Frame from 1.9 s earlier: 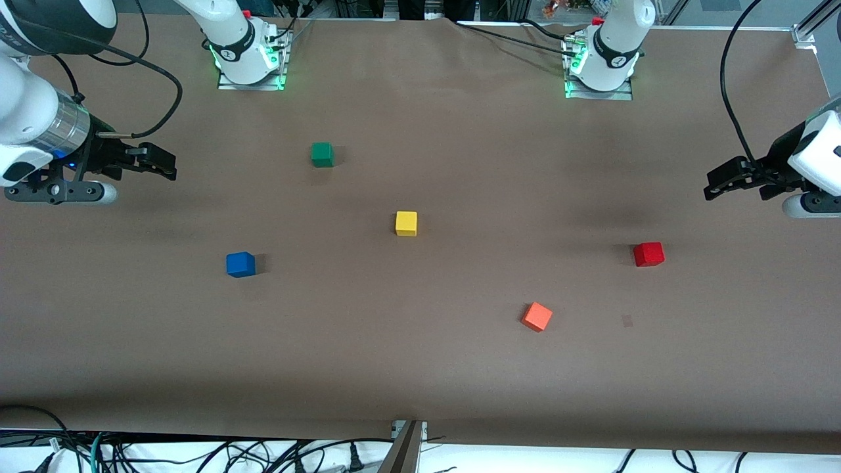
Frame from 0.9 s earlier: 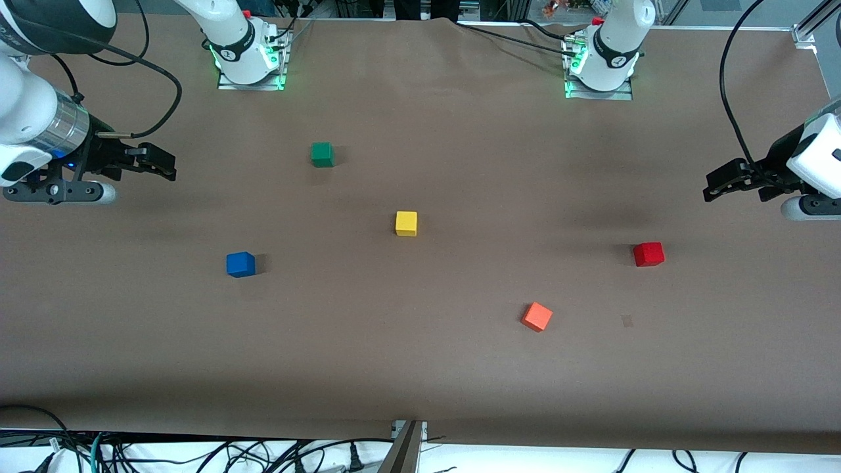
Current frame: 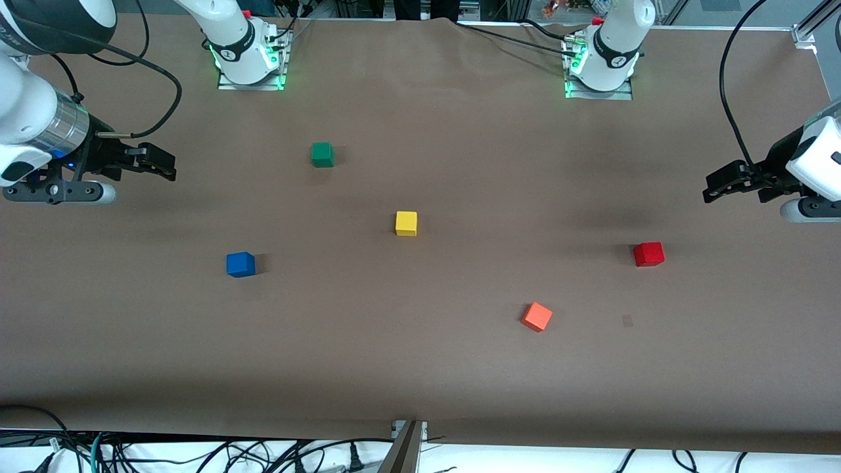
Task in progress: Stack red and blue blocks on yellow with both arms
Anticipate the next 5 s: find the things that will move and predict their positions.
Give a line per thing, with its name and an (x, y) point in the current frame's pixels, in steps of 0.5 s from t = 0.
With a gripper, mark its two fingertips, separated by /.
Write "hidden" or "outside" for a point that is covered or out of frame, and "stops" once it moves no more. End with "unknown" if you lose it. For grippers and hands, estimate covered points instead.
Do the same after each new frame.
red block: (649, 254) (649, 254) (649, 254) (649, 254) (649, 254) (649, 254) (649, 254) (643, 254) (614, 255) (586, 256) hidden
robot's left gripper: (706, 198)/(758, 197) (704, 207)/(754, 206) (689, 249)/(733, 246) (655, 275)/(692, 271) (653, 271)/(688, 267) (641, 258)/(675, 255) (635, 256)/(668, 253) (634, 252)/(662, 250) (639, 252)/(659, 251) (592, 255)/(614, 256) (455, 219)/(478, 219)

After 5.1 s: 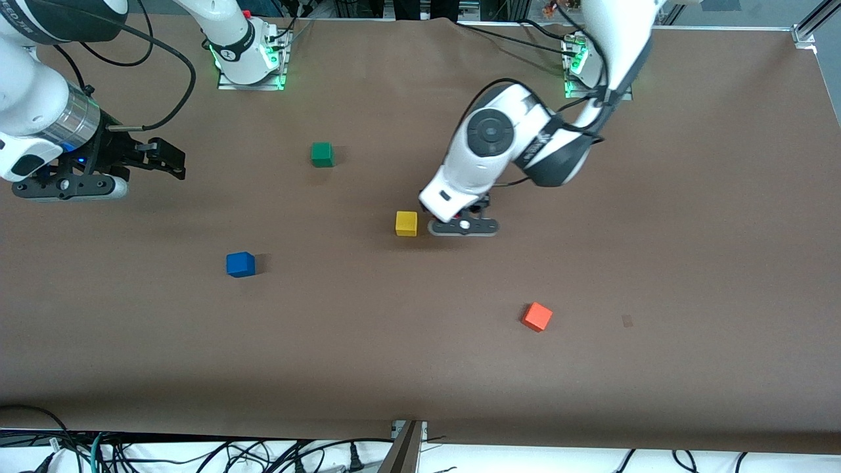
robot's left gripper: (435, 213)/(457, 213) (405, 203)/(427, 205) (401, 213)/(422, 214) (396, 212)/(417, 213) (398, 210)/(419, 211) (398, 212)/(418, 212) (396, 211)/(417, 212) (395, 212)/(415, 212) (387, 213)/(422, 214) (437, 258)/(478, 251) (563, 290)/(606, 278)
robot's right gripper: (130, 176)/(181, 175) (130, 176)/(181, 174) (130, 176)/(181, 174) (130, 176)/(181, 174) (130, 176)/(181, 175) (130, 176)/(181, 175) (130, 176)/(181, 175) (130, 176)/(181, 175) (130, 177)/(180, 175) (129, 184)/(180, 182) (156, 216)/(202, 213)

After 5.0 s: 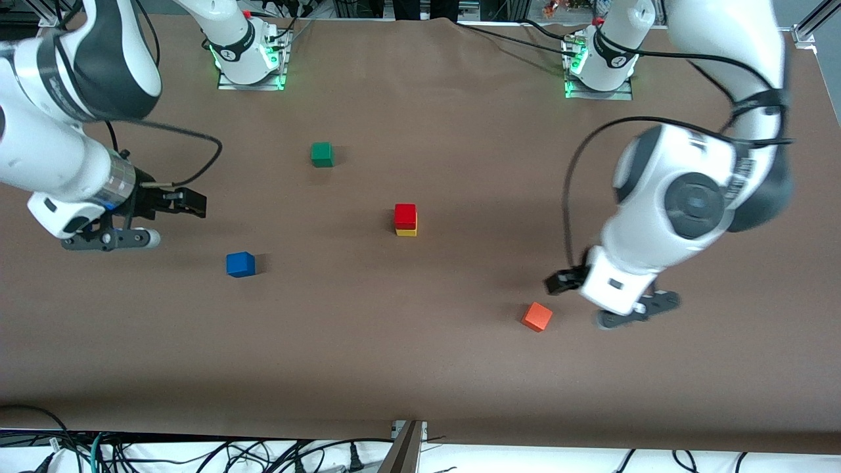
blue block: (240, 264) (240, 264) (240, 264) (240, 264) (240, 264) (240, 264) (240, 264) (267, 249) (308, 226) (346, 207) (372, 200)
robot's left gripper: (559, 290)/(602, 278) (685, 275)/(736, 264) (710, 200)/(767, 197) (702, 188)/(756, 186) (704, 190)/(759, 188) stops
robot's right gripper: (156, 215)/(202, 213) (160, 222)/(204, 219) (182, 239)/(222, 235) (205, 268)/(240, 263) (215, 273)/(248, 268) (225, 268)/(249, 265) (227, 267)/(247, 265) (251, 251)/(273, 249) (303, 221)/(326, 222) (337, 203)/(359, 204) (368, 191)/(390, 192)

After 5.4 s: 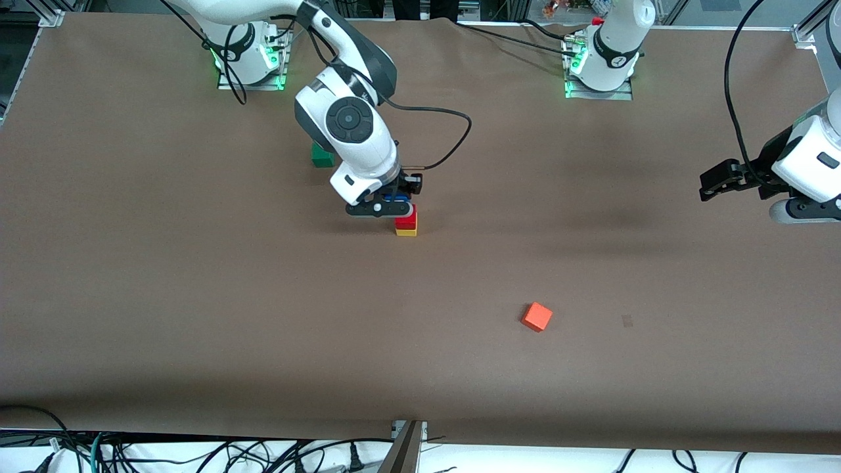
robot's right gripper: (386, 194)/(407, 194) (392, 203)/(413, 203) (392, 207)/(413, 207) (391, 208)/(413, 208) (391, 209)/(413, 208) (388, 208)/(416, 208) (384, 209)/(421, 208) (372, 213)/(411, 214) (306, 197)/(350, 200) (241, 168)/(289, 168) (198, 174)/(246, 170)

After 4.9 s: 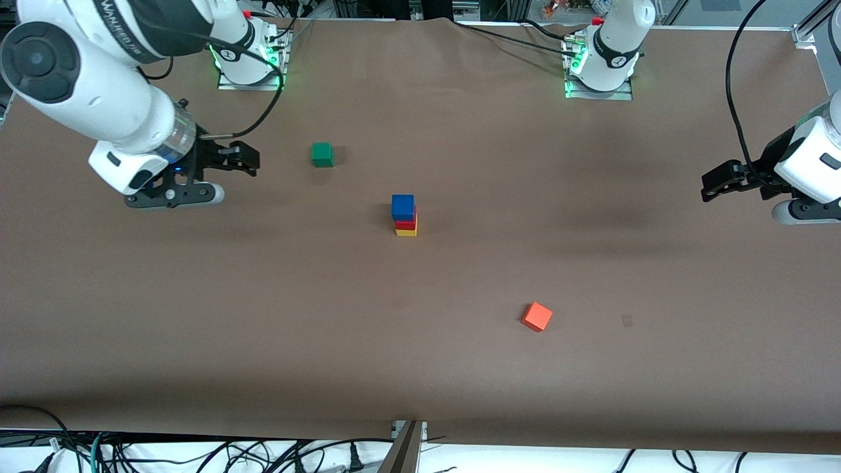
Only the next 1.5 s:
robot's right gripper: (204, 175)/(252, 171) (174, 148)/(224, 145) (130, 136)/(179, 132) (126, 140)/(176, 136)

